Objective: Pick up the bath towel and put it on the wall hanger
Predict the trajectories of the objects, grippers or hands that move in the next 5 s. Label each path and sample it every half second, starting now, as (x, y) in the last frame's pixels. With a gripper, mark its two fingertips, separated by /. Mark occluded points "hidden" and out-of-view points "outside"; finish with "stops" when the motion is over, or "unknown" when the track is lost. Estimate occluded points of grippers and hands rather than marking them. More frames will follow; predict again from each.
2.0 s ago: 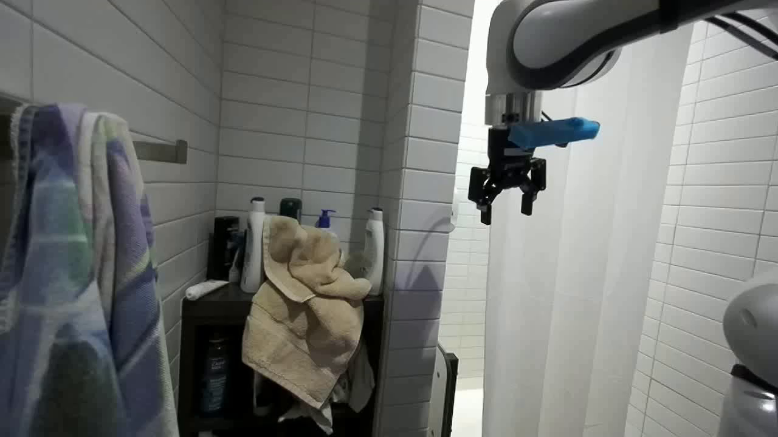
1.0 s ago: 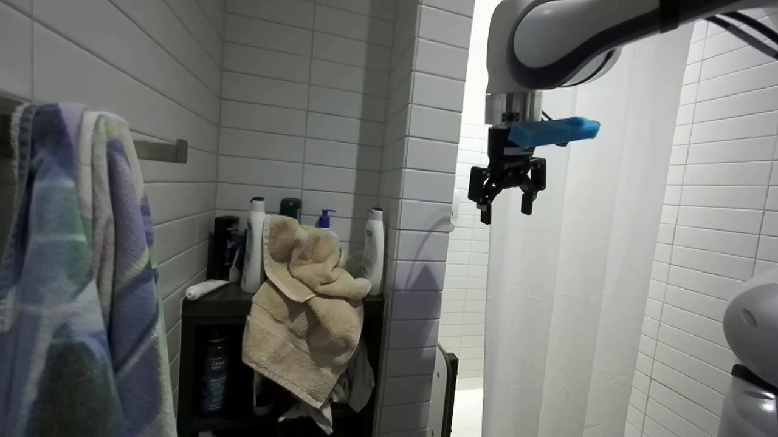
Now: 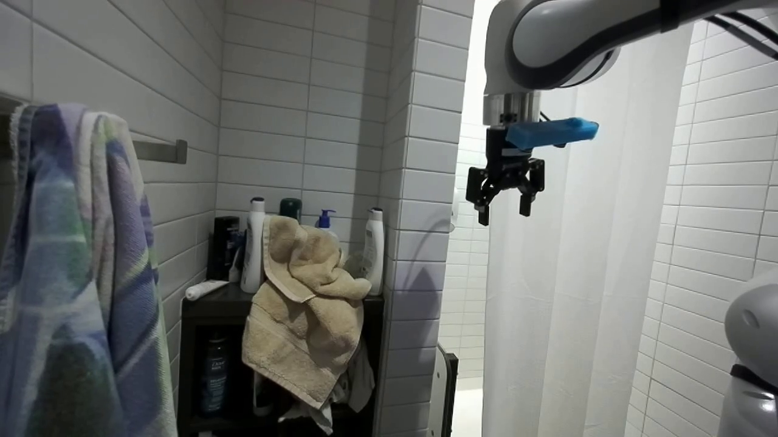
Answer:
gripper: (523, 216)/(486, 225) (491, 227)/(444, 230) (434, 221)/(385, 214) (425, 218)/(380, 208) (413, 225)/(370, 214) (397, 217)/(357, 205) (378, 232)/(338, 222) (387, 251)/(348, 245) (400, 269)/(361, 264) (400, 280)/(360, 275) (397, 275)/(360, 266)

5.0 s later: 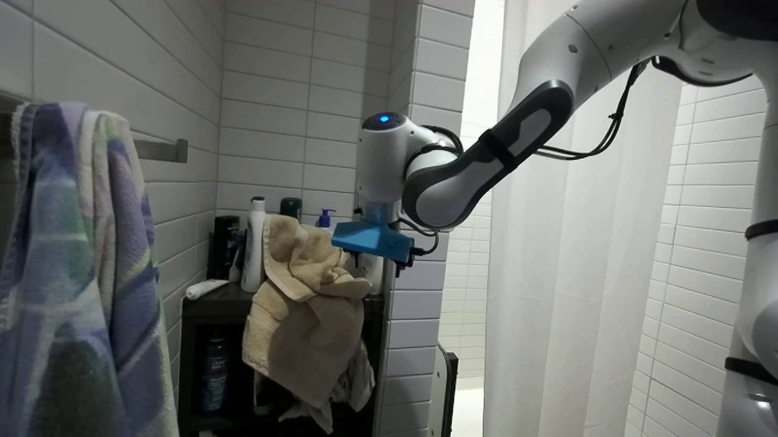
beige bath towel: (305, 311) (305, 311) (305, 311) (305, 311) (305, 311) (305, 311) (304, 312) (300, 314) (318, 323) (354, 316) (364, 310)
gripper: (397, 275)/(360, 266) (398, 289)/(362, 280) (383, 288)/(349, 276) (382, 286)/(350, 273) (378, 291)/(347, 278) (369, 288)/(347, 279) (359, 285)/(354, 283) (352, 276)/(349, 275) (354, 230)/(351, 229) (362, 200)/(358, 198) (366, 182)/(362, 181)

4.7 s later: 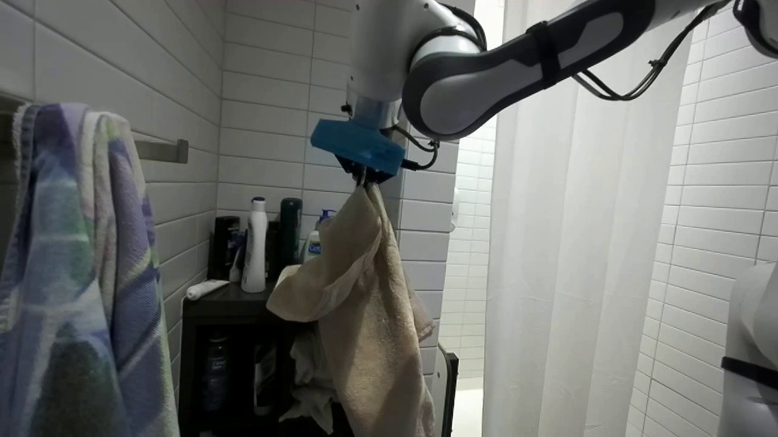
beige bath towel: (361, 317) (366, 303) (370, 289) (357, 279) (330, 284) (294, 273) (266, 261) (240, 263) (224, 262) (220, 256) (218, 252)
gripper: (364, 191)/(361, 190) (366, 168)/(362, 167) (379, 124)/(375, 123) (385, 106)/(380, 104) (356, 106)/(350, 104) (323, 75)/(317, 73) (289, 48)/(283, 46) (240, 77)/(233, 74) (209, 69)/(201, 66) (206, 67)/(199, 63) (186, 68)/(179, 64)

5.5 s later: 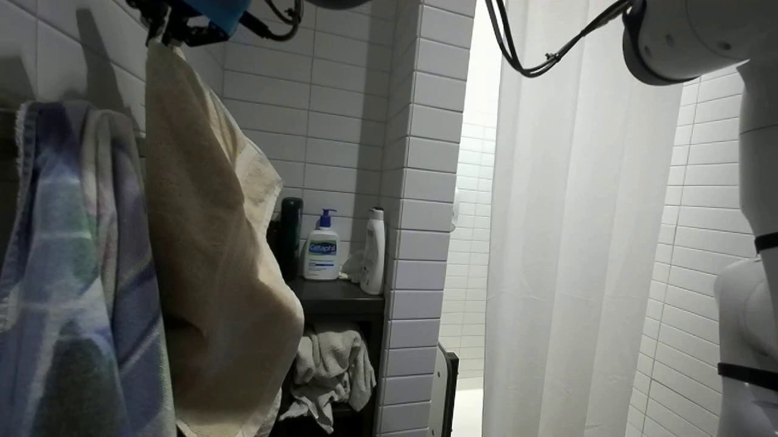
beige bath towel: (215, 248) (207, 224) (198, 207) (193, 184) (199, 216) (213, 271) (218, 269) (236, 273) (308, 301) (359, 312) (376, 316)
gripper: (165, 51)/(158, 47) outside outside outside outside (179, 79)/(173, 75) (176, 92)/(170, 88) (247, 112)/(241, 109) (321, 125)/(315, 123) (370, 151)/(365, 152) (388, 149)/(385, 150)

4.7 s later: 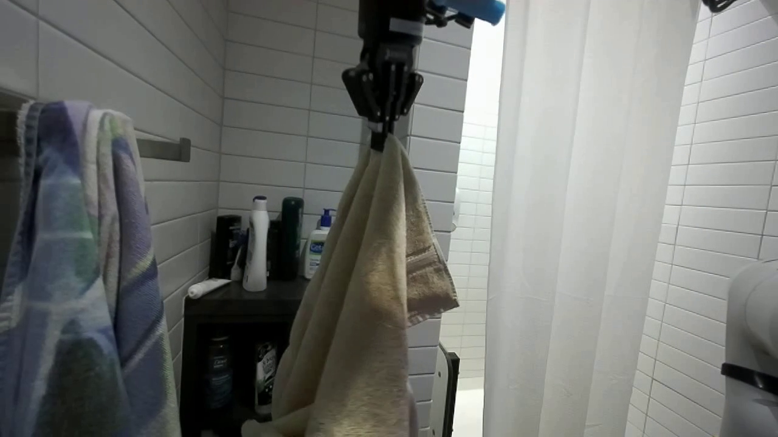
beige bath towel: (365, 313) (386, 318) (342, 300) (293, 286) (264, 289) (241, 272) (234, 255) (225, 255) (216, 255) (215, 254) (219, 265)
gripper: (382, 150)/(378, 151) (388, 148)/(386, 149) (362, 104)/(361, 105) (307, 91)/(306, 94) (263, 99)/(262, 101) (225, 75)/(223, 79) (208, 39)/(207, 43) (180, 60)/(179, 64) (174, 96)/(172, 99) (163, 97)/(159, 98) (167, 104)/(162, 104)

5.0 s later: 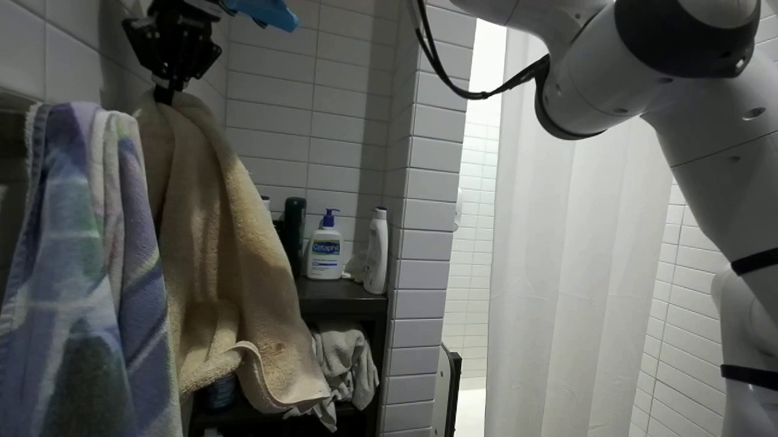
beige bath towel: (219, 265) (219, 268) (221, 274) (224, 284) (226, 294) (225, 294) (225, 294) (225, 294) (224, 292) (221, 281) (221, 280)
gripper: (167, 104)/(162, 104) (166, 110)/(160, 110) (166, 124)/(160, 123) (171, 136)/(165, 136) (181, 150)/(175, 150) (188, 153)/(179, 153) (215, 155)/(181, 154) (233, 154)/(182, 152) (235, 151)/(179, 149) (232, 134)/(173, 128) (231, 125)/(173, 119)

